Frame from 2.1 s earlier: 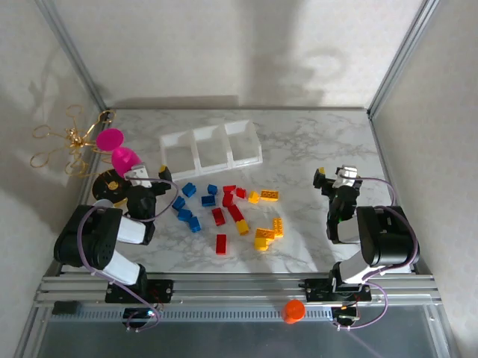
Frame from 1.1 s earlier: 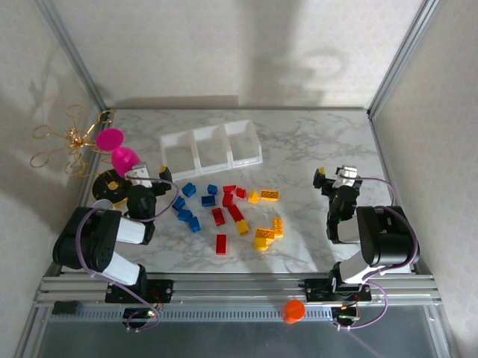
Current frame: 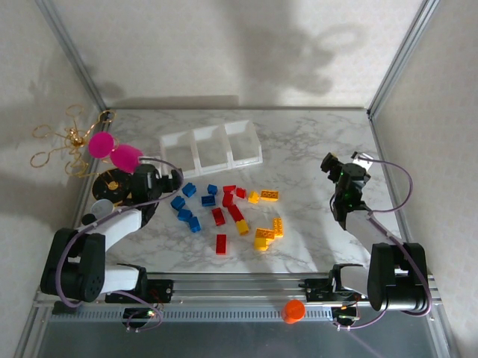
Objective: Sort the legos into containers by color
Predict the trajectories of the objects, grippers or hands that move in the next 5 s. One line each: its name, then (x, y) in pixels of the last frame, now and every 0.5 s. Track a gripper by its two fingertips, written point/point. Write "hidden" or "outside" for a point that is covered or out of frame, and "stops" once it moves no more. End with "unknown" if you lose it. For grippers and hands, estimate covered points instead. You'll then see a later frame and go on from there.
white three-compartment tray: (211, 149) (211, 149) (211, 149) (211, 149) (211, 149) (211, 149) (211, 149) (211, 149) (211, 149) (213, 148) (220, 146)
robot's left gripper: (150, 172)/(176, 170) (163, 175)/(188, 175) (179, 173)/(203, 172) (187, 177)/(210, 170) (193, 183)/(216, 178) (199, 183)/(217, 183) (206, 186)/(218, 187) (208, 182)/(216, 183) (183, 157)/(191, 155) (179, 150)/(186, 148) (193, 144)/(200, 142)
robot's right gripper: (334, 156)/(357, 169) (326, 159)/(349, 171) (300, 169)/(323, 178) (276, 182)/(299, 187) (267, 184)/(290, 189) (258, 189)/(281, 192) (258, 190)/(280, 193) (255, 188)/(278, 191) (246, 180)/(269, 181) stops

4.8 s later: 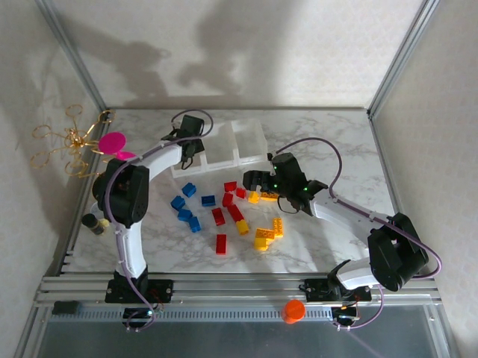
robot's left gripper: (186, 146)/(193, 144) (192, 145)/(201, 142) (190, 145)/(202, 141) (188, 179)/(205, 176) (191, 194)/(209, 191) (198, 200)/(217, 198) (203, 196)/(221, 195) (203, 194)/(222, 191) (208, 195)/(226, 192) (207, 196)/(222, 194) (205, 200)/(217, 199)
robot's right gripper: (247, 178)/(270, 180) (247, 175)/(270, 176) (248, 176)/(272, 177) (240, 203)/(263, 200) stops

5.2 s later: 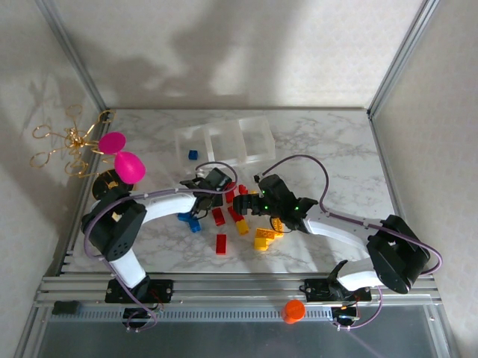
robot's left gripper: (203, 196)/(215, 195) (189, 152)/(200, 149) (187, 143)/(199, 139) (182, 140)/(197, 136) (182, 174)/(199, 170) (183, 187)/(201, 183) (181, 190)/(198, 188) (184, 188)/(197, 186) (184, 179)/(195, 176) (188, 148)/(198, 145) (188, 142)/(201, 139)
robot's right gripper: (236, 202)/(259, 200) (239, 181)/(262, 181) (241, 178)/(264, 178) (241, 178)/(264, 176) (232, 199)/(254, 196) (224, 202)/(245, 199) (224, 204)/(245, 200) (224, 204)/(245, 200) (225, 197)/(247, 194) (232, 178)/(254, 176) (233, 175)/(256, 173)

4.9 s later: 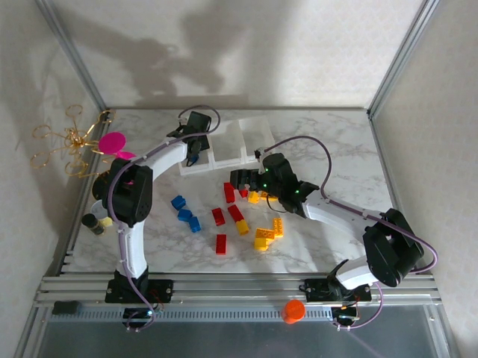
robot's left gripper: (188, 143)/(200, 140) (183, 138)/(199, 134) (171, 169)/(189, 163) (164, 197)/(184, 189) (170, 204)/(187, 198) (174, 200)/(186, 196) (179, 177)/(191, 172) (187, 152)/(198, 148) (188, 143)/(200, 140) (185, 144)/(200, 141) (181, 159)/(200, 154)
robot's right gripper: (233, 175)/(256, 173) (233, 176)/(256, 174) (225, 195)/(247, 190) (218, 209)/(240, 202) (218, 208)/(239, 201) (218, 208)/(239, 201) (228, 195)/(251, 192) (237, 183)/(259, 182) (237, 179)/(260, 178) (236, 178)/(258, 175) (228, 195)/(250, 190)

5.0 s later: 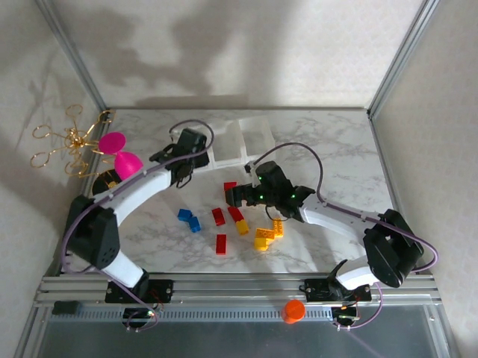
robot's left gripper: (181, 158)/(200, 153) (165, 207)/(186, 200) (175, 217)/(195, 211) (177, 216)/(191, 211) (179, 204)/(191, 201) (186, 159)/(197, 155) (186, 147)/(198, 143) (184, 143)/(199, 138) (179, 174)/(197, 169) (184, 214)/(202, 209) (186, 224)/(200, 220)
robot's right gripper: (228, 195)/(250, 190) (222, 208)/(243, 202) (221, 209)/(242, 205) (221, 210)/(242, 206) (223, 206)/(244, 202) (231, 183)/(253, 182) (233, 180)/(255, 179) (235, 180)/(257, 179) (238, 198)/(261, 196) (236, 212)/(258, 209) (235, 210)/(257, 207)

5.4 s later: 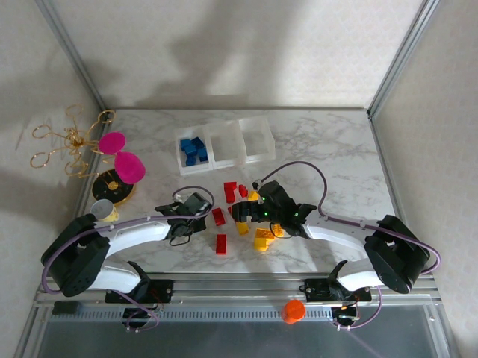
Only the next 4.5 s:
robot's left gripper: (190, 223)/(197, 221) (192, 190)/(201, 188) (189, 146)/(197, 144) (185, 144)/(197, 141) (181, 151)/(199, 146) (184, 178)/(210, 172) (184, 194)/(208, 187) (184, 195)/(208, 187) (187, 184)/(211, 175) (182, 169)/(204, 158)
robot's right gripper: (235, 210)/(257, 207) (237, 198)/(258, 197) (238, 179)/(260, 180) (238, 180)/(260, 180) (239, 187)/(263, 184) (236, 186)/(255, 179) (238, 189)/(249, 184) (240, 187)/(243, 186) (239, 168)/(241, 167) (229, 141)/(232, 140)

